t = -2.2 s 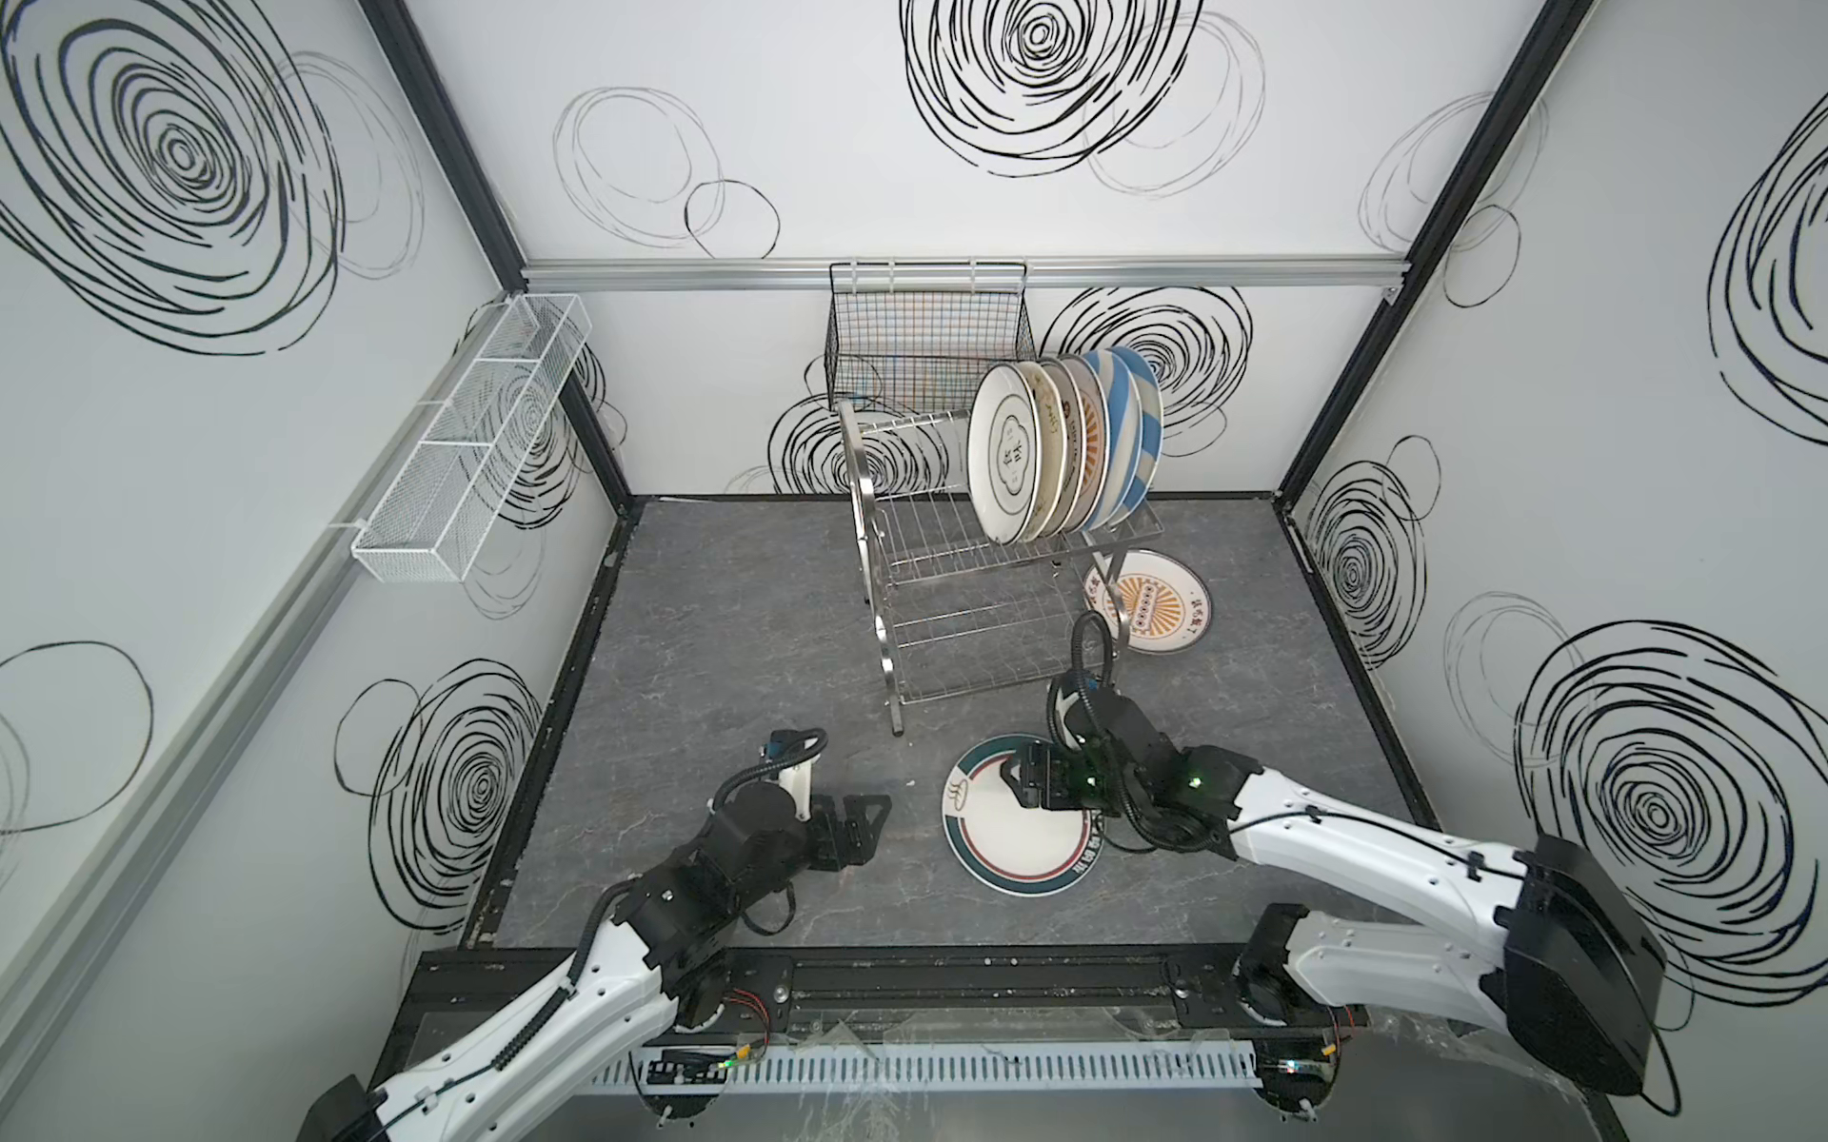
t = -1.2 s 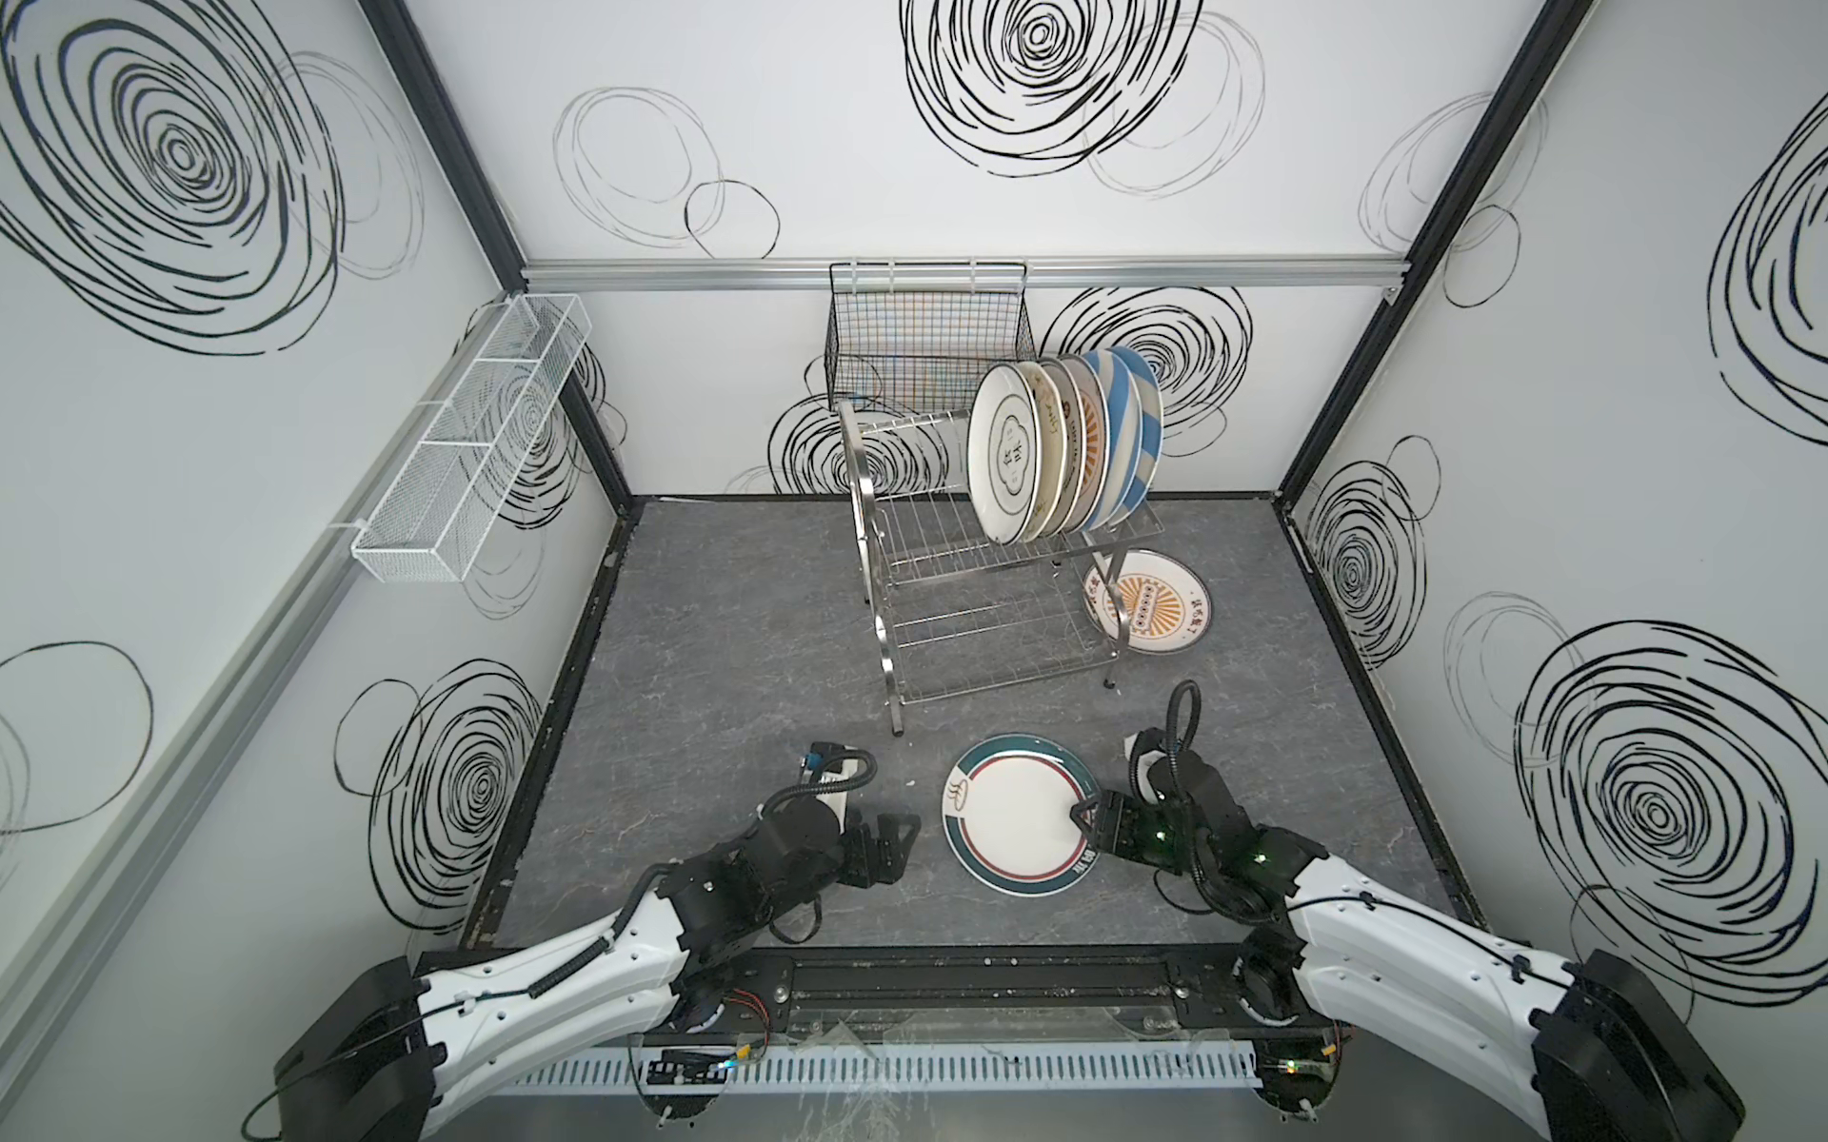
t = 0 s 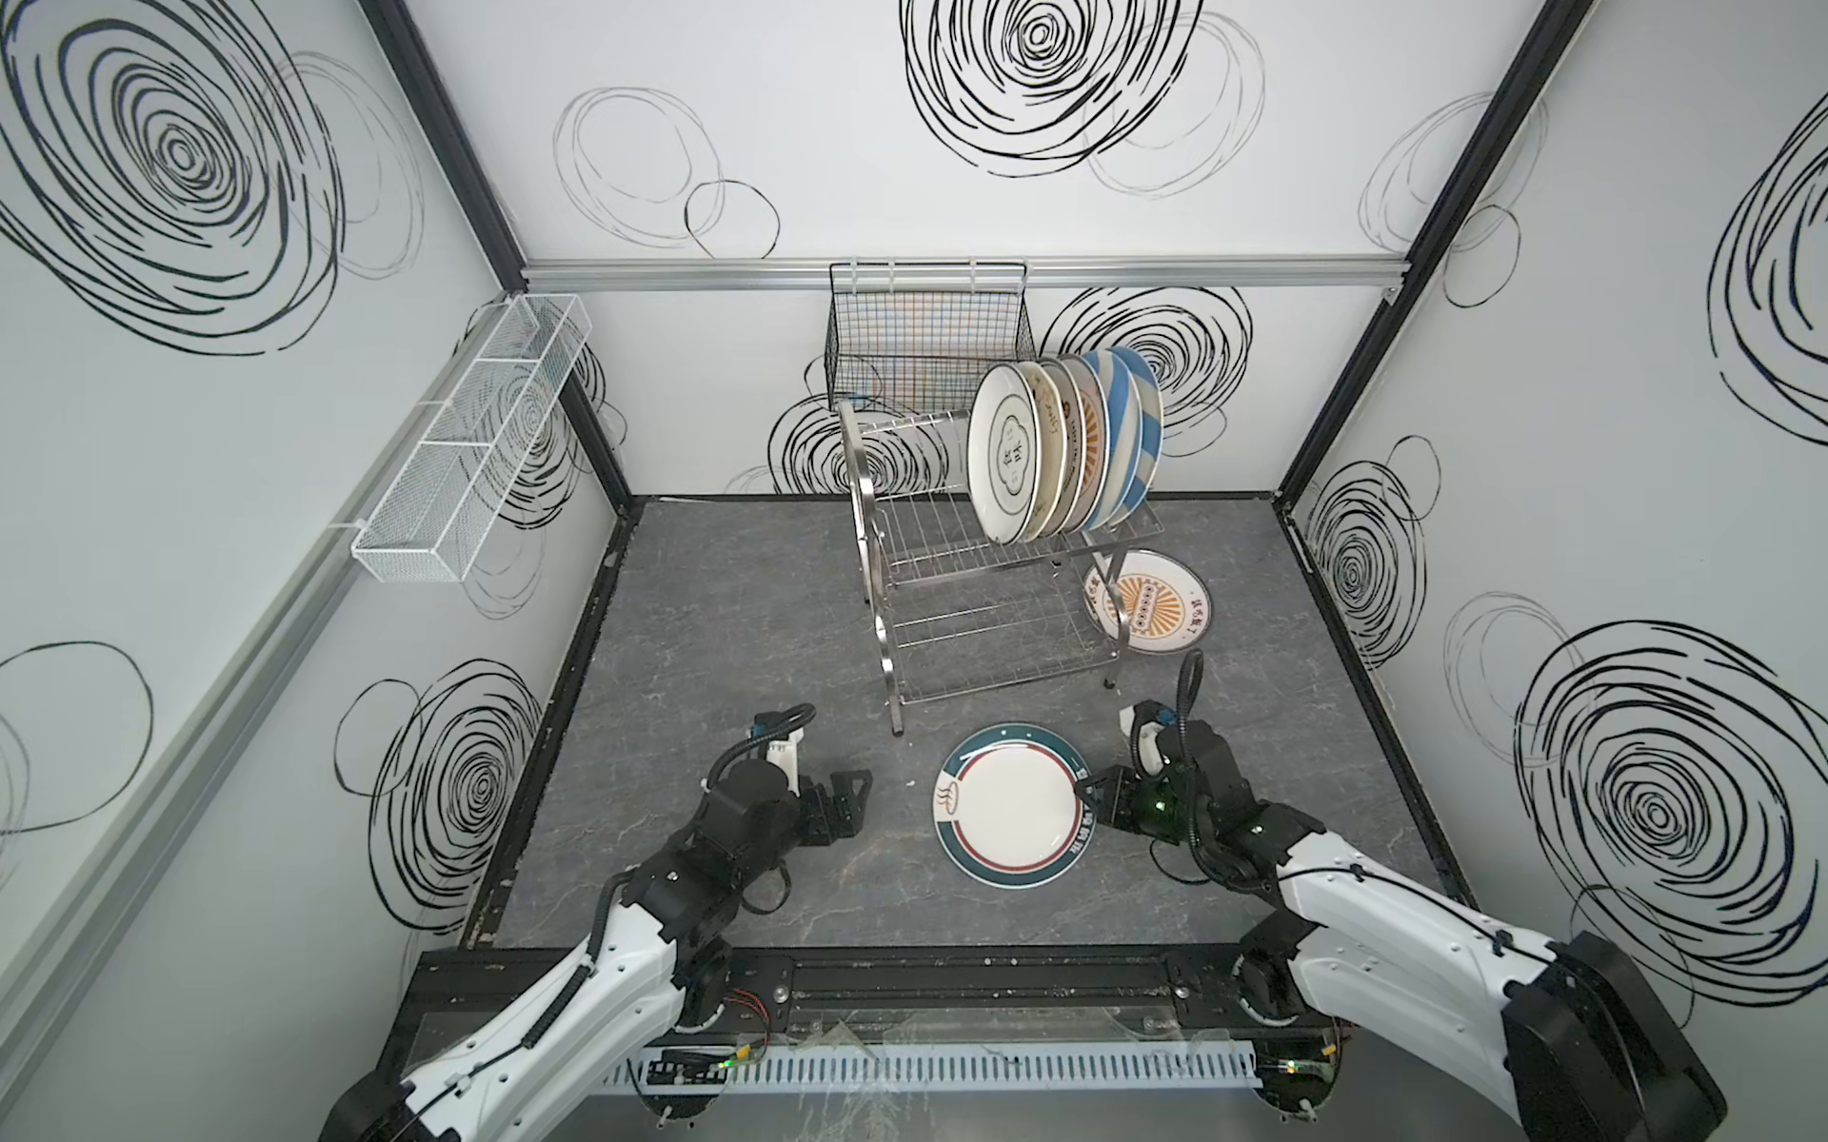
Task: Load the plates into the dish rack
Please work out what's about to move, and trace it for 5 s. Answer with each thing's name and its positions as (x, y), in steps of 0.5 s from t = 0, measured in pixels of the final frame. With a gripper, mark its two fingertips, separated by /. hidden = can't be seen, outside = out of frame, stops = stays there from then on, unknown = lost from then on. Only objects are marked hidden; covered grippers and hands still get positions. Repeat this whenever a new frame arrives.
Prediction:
white plate with teal and red rim: (1014, 805) (1021, 727) (1025, 578) (981, 453) (983, 436) (977, 441) (973, 448) (981, 447) stops
robot's right gripper: (1076, 790)/(1079, 791) (1087, 698)/(1090, 698) (1109, 558)/(1113, 558) (1055, 427)/(1061, 427) (1053, 417)/(1060, 417) (1032, 428)/(1039, 427) (1013, 434)/(1019, 434) (1024, 427)/(1030, 427) (1026, 432)/(1032, 431) (1006, 436)/(1028, 434) (1002, 422)/(1065, 414)

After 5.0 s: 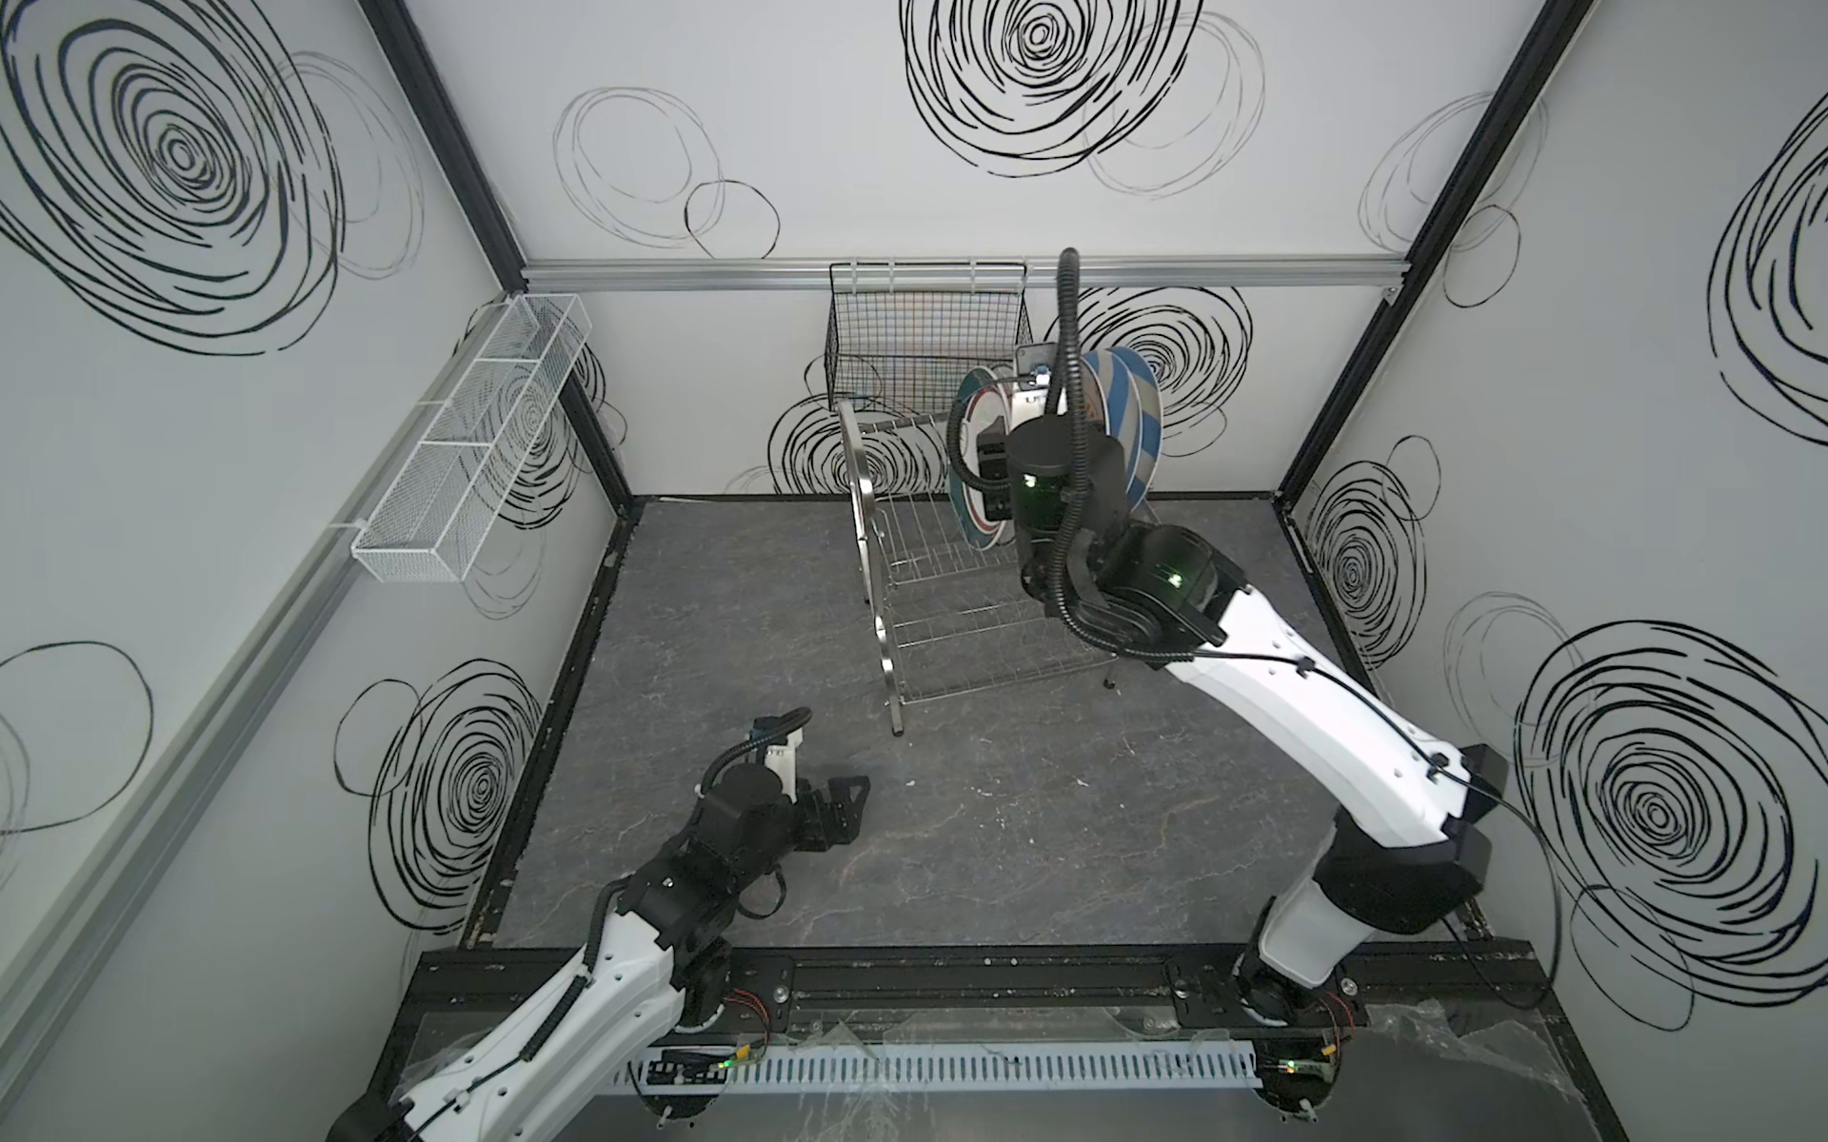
white plate with orange sunburst: hidden (1148, 600) (1148, 600) (1148, 600) (1148, 600) (1148, 600) (1156, 614) (1175, 640) (1187, 663) (1188, 673) (1183, 699)
robot's right gripper: (1002, 422)/(1065, 414) (1144, 589)/(1206, 585) (1180, 644)/(1232, 657) (1161, 605)/(1207, 620) (1141, 617)/(1180, 633) (1132, 608)/(1171, 624) (1136, 625)/(1176, 640) (1157, 672)/(1200, 689) (1156, 701)/(1202, 718) (1146, 696)/(1192, 712) (1124, 730)/(1170, 744)

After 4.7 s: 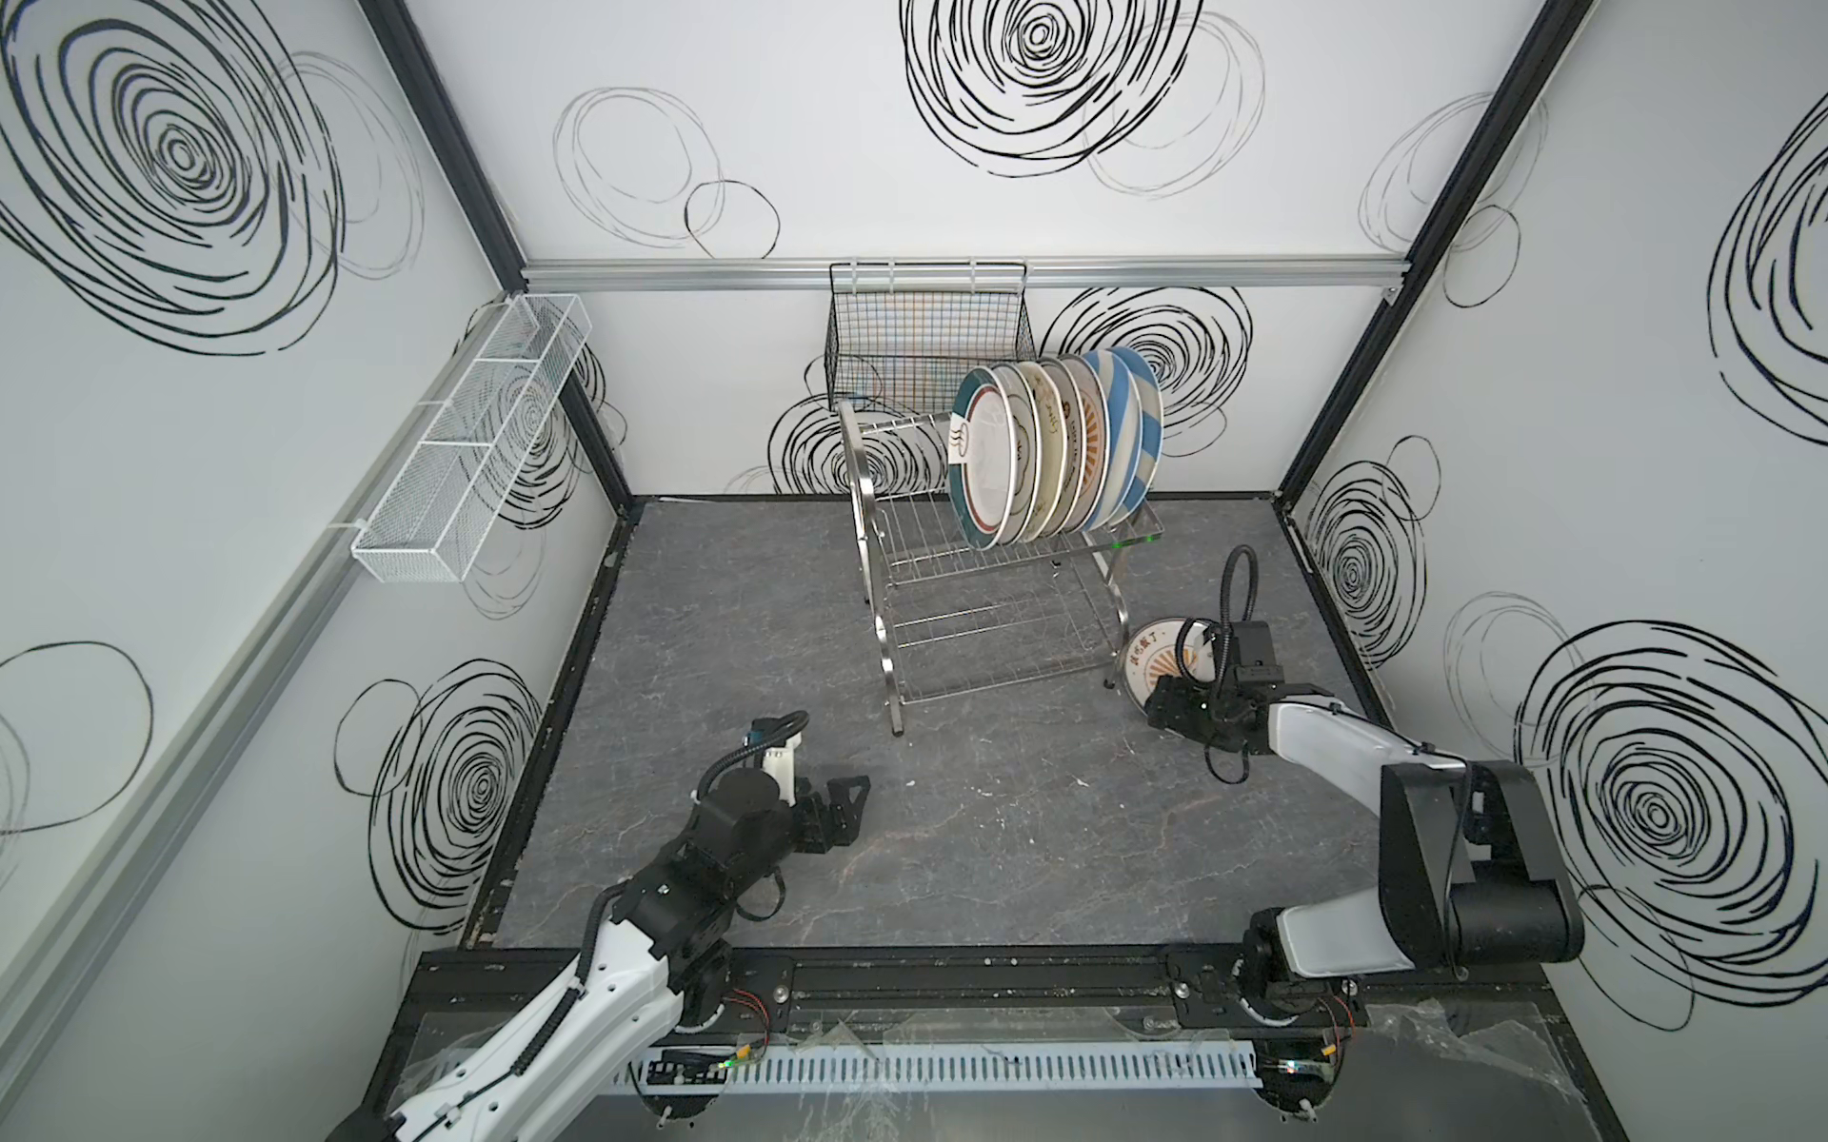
white plate with orange sunburst: (1188, 674) (1180, 717) (1137, 776) (1060, 810) (1025, 819) (1025, 818) (1025, 817) (1025, 817) (1023, 817) (1023, 806) (1044, 744)
robot's left gripper: (814, 780)/(869, 782) (815, 781)/(870, 783) (817, 782)/(871, 784) (819, 785)/(871, 785) (854, 801)/(903, 805) (882, 820)/(934, 830) (890, 817)/(943, 828) (906, 808)/(960, 825) (947, 812)/(1000, 839) (950, 820)/(1002, 850) (882, 770)/(936, 785)
robot's right gripper: (1144, 707)/(1190, 723) (1107, 750)/(1152, 762) (1046, 782)/(1087, 790) (950, 827)/(987, 827) (988, 783)/(1036, 783) (1076, 831)/(1125, 840) (1073, 825)/(1112, 838) (1070, 822)/(1094, 830) (1075, 821)/(1088, 826) (1085, 802)/(1088, 803) (1112, 731)/(1116, 732)

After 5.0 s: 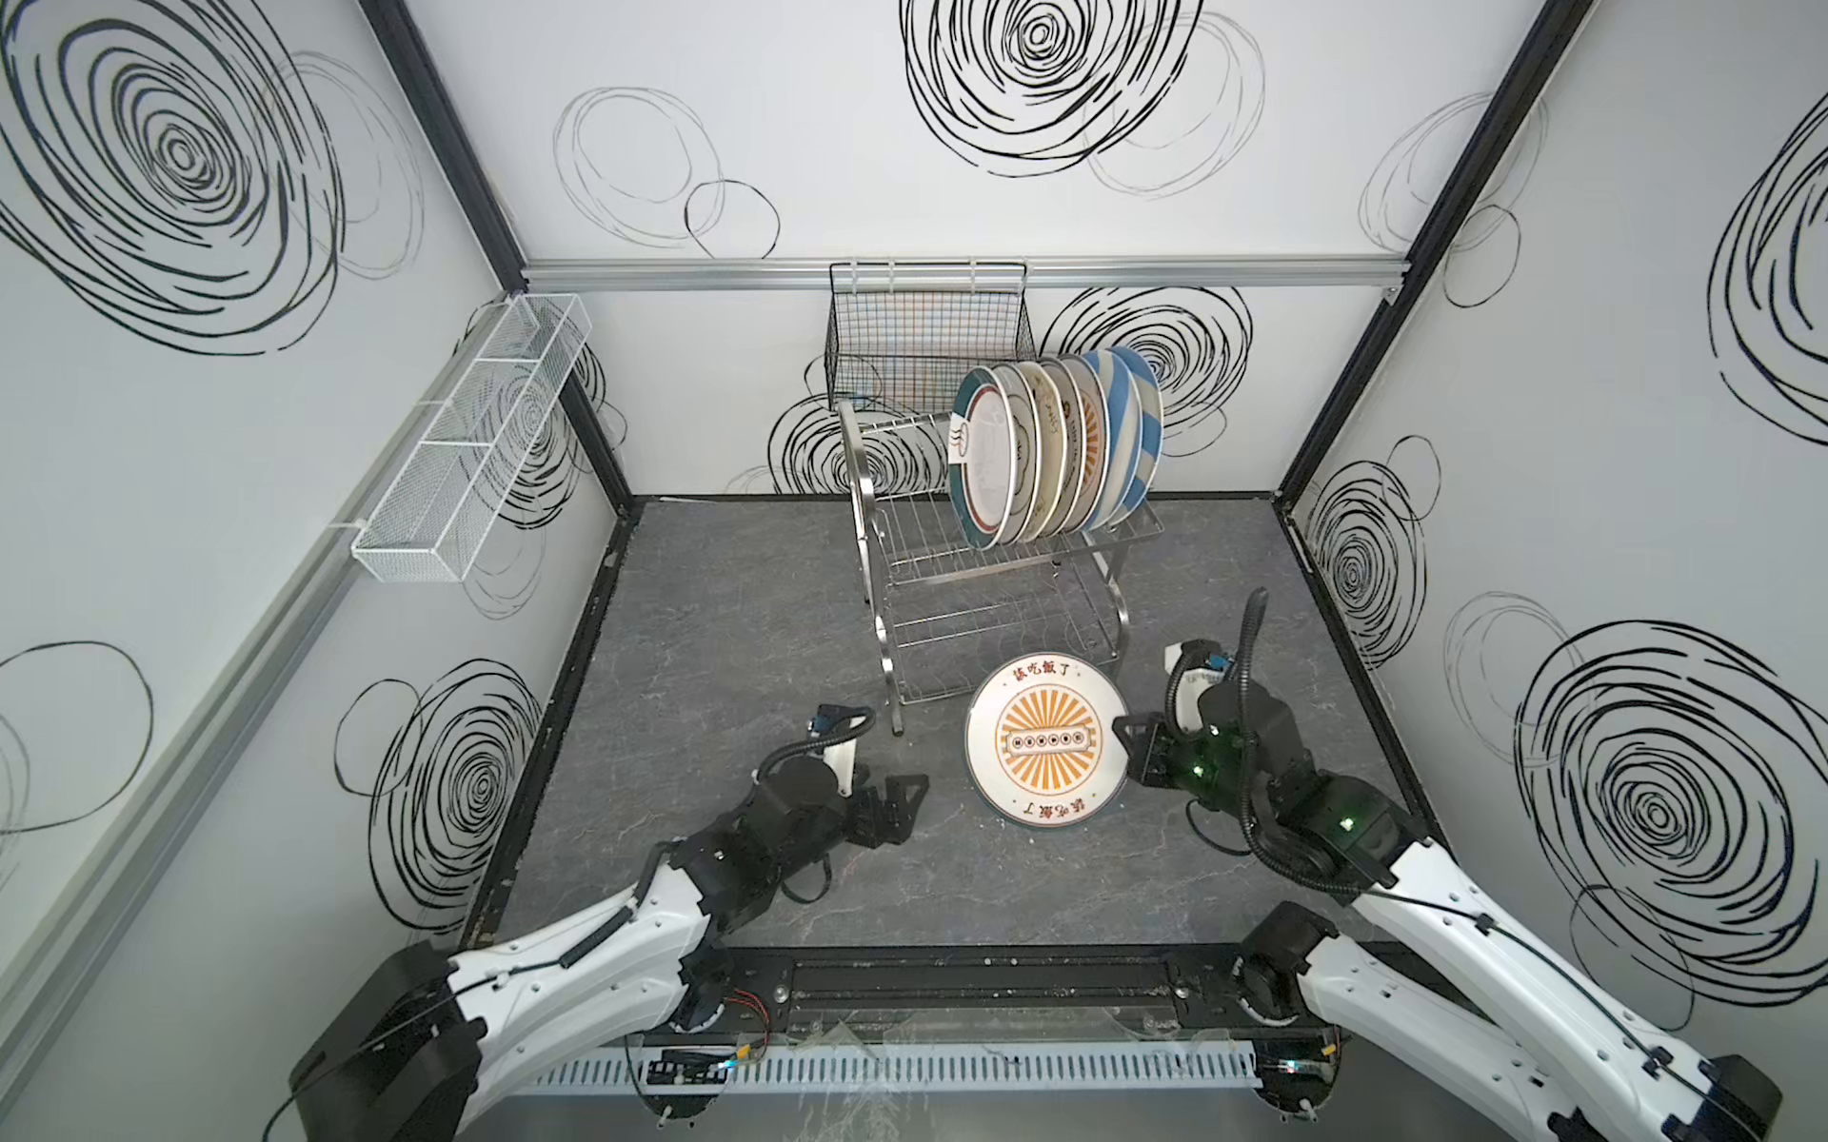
white plate with orange sunburst: (1045, 739) (1015, 659) (983, 495) (951, 435) (953, 410) (945, 429) (943, 443) (949, 452) (963, 460) stops
robot's left gripper: (874, 769)/(927, 782) (811, 765)/(869, 769) (813, 771)/(870, 775) (816, 771)/(873, 777) (820, 774)/(876, 781) (821, 774)/(877, 782) (822, 774)/(877, 783) (822, 775)/(878, 783) (822, 774)/(877, 782) (809, 770)/(867, 775) (739, 697)/(811, 687)
robot's right gripper: (1114, 725)/(1118, 726) (1093, 630)/(1097, 629) (1073, 458)/(1078, 457) (1006, 423)/(1012, 422) (1007, 399)/(1013, 399) (996, 406)/(1001, 406) (992, 410)/(997, 409) (991, 426)/(996, 426) (996, 433)/(1011, 432) (984, 433)/(1059, 426) (1166, 597)/(1254, 601)

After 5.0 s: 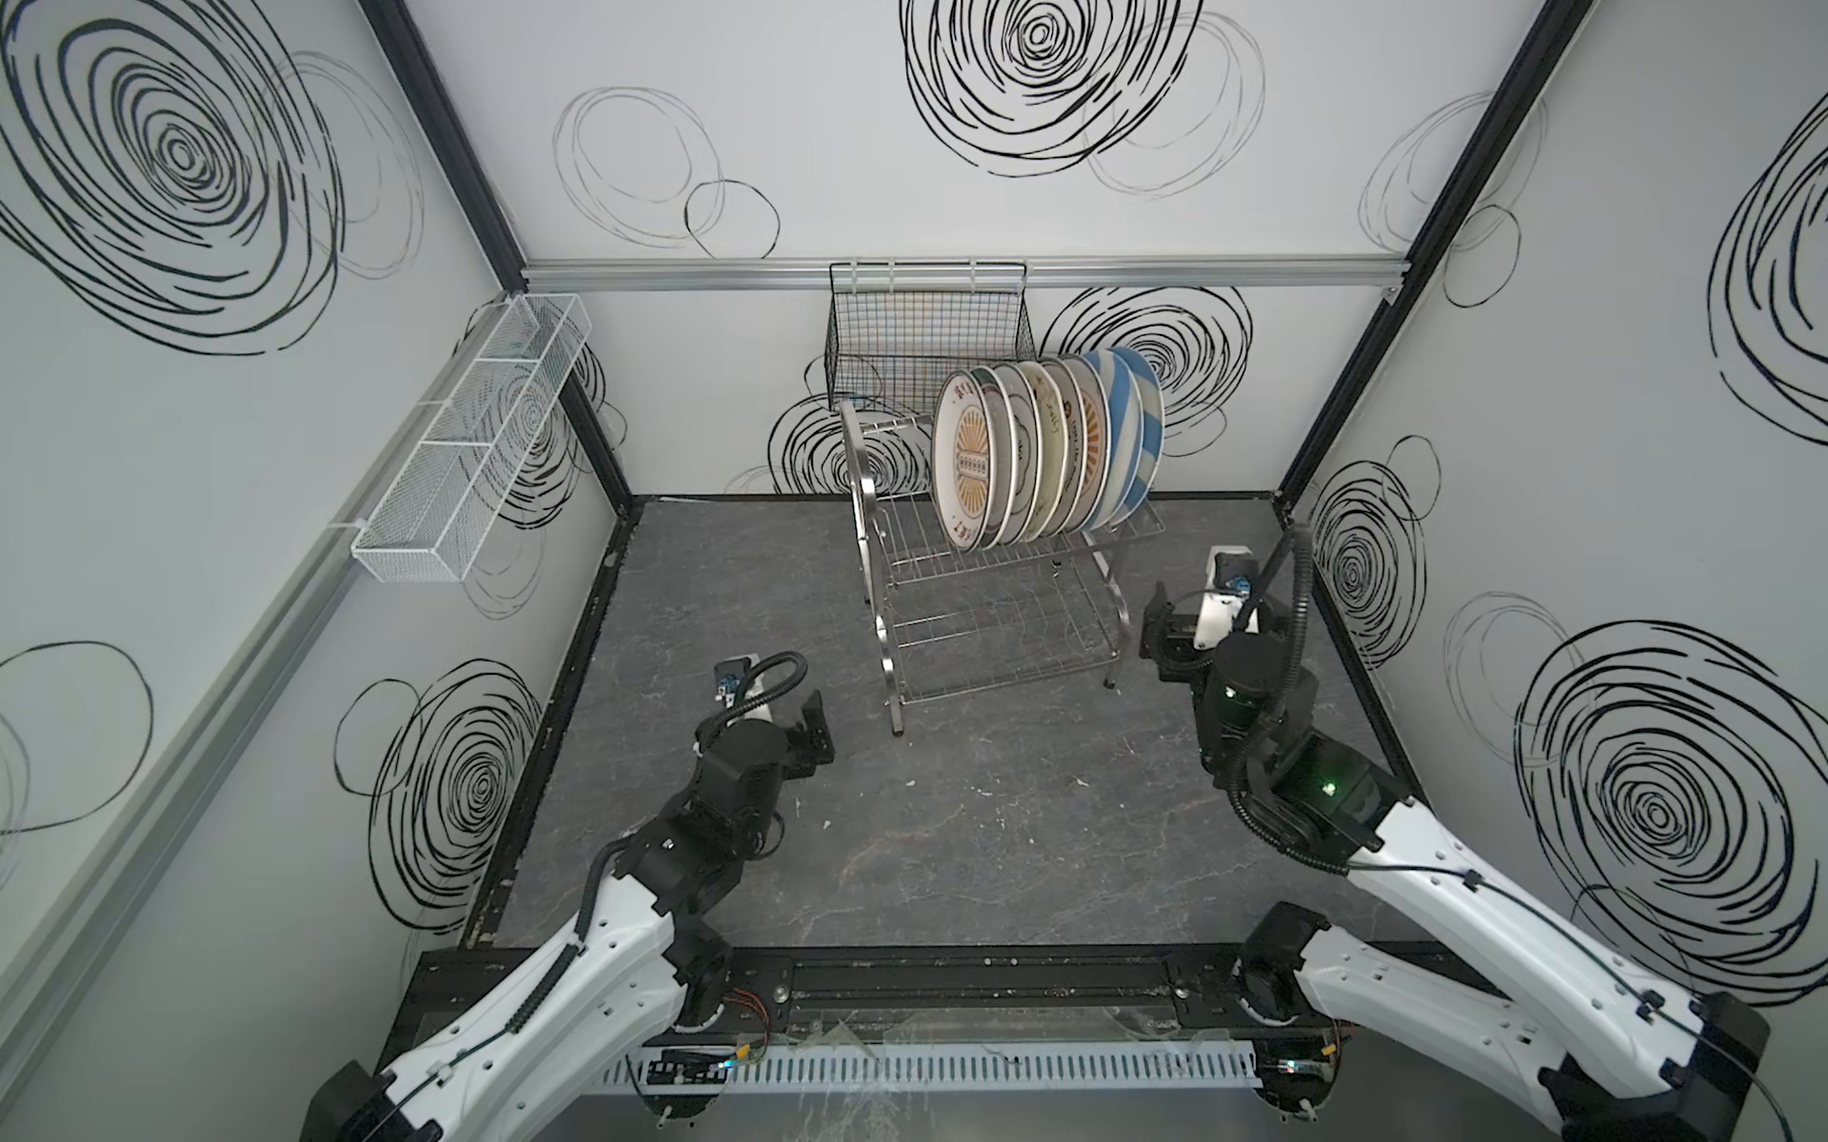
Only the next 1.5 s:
robot's left gripper: (746, 703)/(817, 694) (670, 710)/(743, 694) (682, 676)/(753, 669) (704, 646)/(772, 647)
robot's right gripper: (1157, 586)/(1247, 588) (1236, 675)/(1312, 703) (1227, 660)/(1300, 685) (1215, 649)/(1288, 671)

